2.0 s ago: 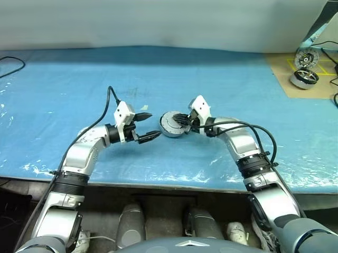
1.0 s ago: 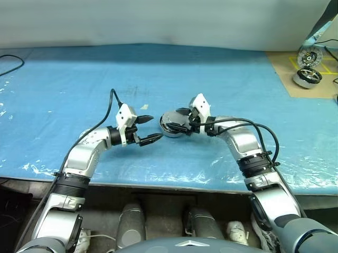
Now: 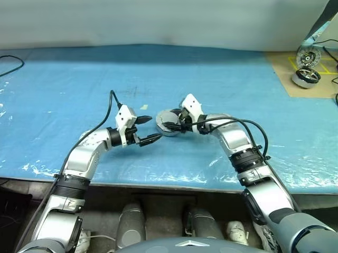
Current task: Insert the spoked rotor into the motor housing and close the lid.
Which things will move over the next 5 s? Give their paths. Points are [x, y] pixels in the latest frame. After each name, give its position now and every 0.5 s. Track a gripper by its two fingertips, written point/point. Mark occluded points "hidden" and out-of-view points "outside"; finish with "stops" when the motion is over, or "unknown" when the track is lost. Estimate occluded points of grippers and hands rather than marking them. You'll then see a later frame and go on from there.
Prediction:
round silver motor lid: [170, 121] [168, 121] [170, 121] [170, 121] [170, 122] [174, 129] [176, 136] [175, 136] [175, 135] [177, 134] [178, 136]
cylindrical silver motor housing: [170, 123] [169, 123] [170, 123] [170, 124] [170, 125] [174, 132] [176, 140] [175, 139] [175, 138] [177, 138] [178, 139]
left gripper: [153, 118]/[162, 135] [153, 119]/[163, 136] [153, 119]/[164, 135] [155, 118]/[164, 134] [155, 118]/[165, 135] [155, 117]/[166, 134] [159, 122]/[167, 134] [165, 135]/[167, 137] stops
right gripper: [170, 111]/[162, 123] [170, 111]/[162, 123] [170, 111]/[162, 123] [170, 111]/[163, 124] [170, 112]/[162, 126] [173, 120]/[167, 134] [174, 126]/[170, 142] [173, 125]/[168, 141] [174, 124]/[168, 139] [179, 121]/[170, 137] [184, 120]/[174, 134]

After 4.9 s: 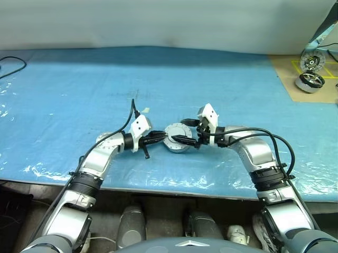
left gripper: [166, 133]/[167, 135] [166, 133]/[168, 136] [165, 134]/[167, 137] [161, 138]/[163, 141] [161, 141]/[162, 143] [160, 134]/[161, 137] [159, 129]/[161, 132] stops
right gripper: [180, 121]/[171, 137] [200, 116]/[187, 125] [198, 124]/[195, 123] [192, 134]/[189, 129] [188, 129]/[184, 126] [186, 121]/[178, 129] [185, 117]/[175, 133] [180, 120]/[173, 135] [178, 120]/[171, 135] [177, 121]/[169, 135] [177, 125]/[170, 139]

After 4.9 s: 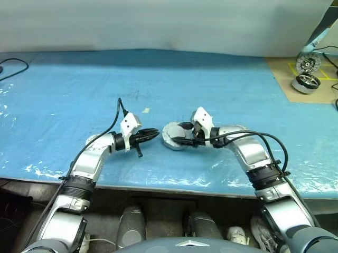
left gripper: [158, 130]/[160, 133] [160, 129]/[162, 132] [162, 130]/[163, 133] [163, 133]/[165, 136] [165, 134]/[167, 137] [167, 135]/[168, 138] [166, 135]/[168, 138] [165, 134]/[166, 137] stops

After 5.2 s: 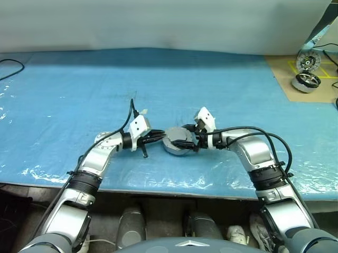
round silver motor lid: [177, 139] [172, 142] [172, 141] [171, 140] [171, 139] [171, 137] stops
cylindrical silver motor housing: [177, 142] [172, 145] [172, 144] [171, 143] [171, 142] [171, 139] stops
left gripper: [165, 131]/[166, 134] [174, 131]/[175, 134] [173, 136]/[174, 140] [174, 135]/[175, 139] [174, 134]/[175, 138] [175, 133]/[176, 137] [175, 131]/[176, 135] [175, 130]/[176, 133] [165, 129]/[166, 133] [153, 129]/[154, 132] [152, 126]/[154, 129]
right gripper: [181, 126]/[171, 142] [175, 129]/[167, 146] [174, 129]/[165, 147] [173, 128]/[164, 146] [173, 127]/[163, 145] [172, 123]/[163, 142] [173, 122]/[163, 140] [172, 120]/[164, 138] [173, 118]/[166, 138] [175, 116]/[167, 138] [173, 121]/[167, 136]

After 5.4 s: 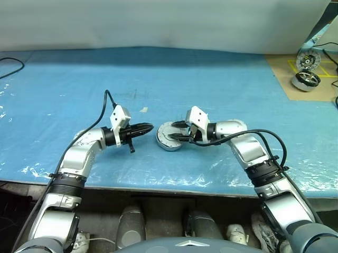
left gripper: [152, 124]/[154, 127] [152, 125]/[154, 128] [152, 132]/[153, 135] [152, 134]/[154, 137] [154, 133]/[156, 136] [155, 132]/[157, 136] [158, 130]/[160, 133] [160, 131]/[162, 134] stops
right gripper: [171, 124]/[167, 135] [173, 122]/[167, 140] [172, 123]/[167, 140] [171, 124]/[167, 140] [170, 123]/[166, 139] [170, 123]/[165, 139] [170, 122]/[164, 139] [172, 121]/[165, 139] [174, 123]/[167, 138] [177, 130]/[172, 137] [180, 137]/[178, 135]

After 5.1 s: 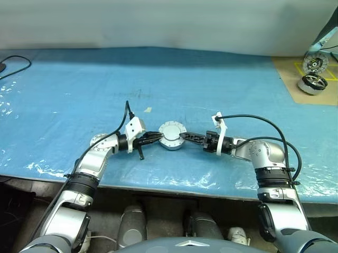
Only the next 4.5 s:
round silver motor lid: [172, 134] [171, 134] [167, 133] [162, 129] [163, 112] [160, 108] [158, 109] [158, 110] [159, 111] [160, 113]
cylindrical silver motor housing: [172, 137] [171, 137] [168, 135] [162, 132] [163, 115] [160, 111] [159, 111] [159, 112] stops
left gripper: [162, 133]/[164, 136] [161, 133]/[163, 136] [157, 134]/[159, 137] [160, 125]/[161, 129] [134, 113]/[141, 116] [142, 114]/[143, 118] [152, 109]/[150, 116] [161, 103]/[158, 113] [161, 104]/[158, 113] [161, 106]/[158, 114]
right gripper: [181, 139]/[179, 134] [178, 138]/[176, 131] [177, 135]/[175, 129] [172, 132]/[170, 125] [173, 117]/[172, 110] [171, 114]/[170, 106] [170, 113]/[169, 105] [170, 114]/[168, 106] [170, 114]/[167, 104] [170, 115]/[165, 102]

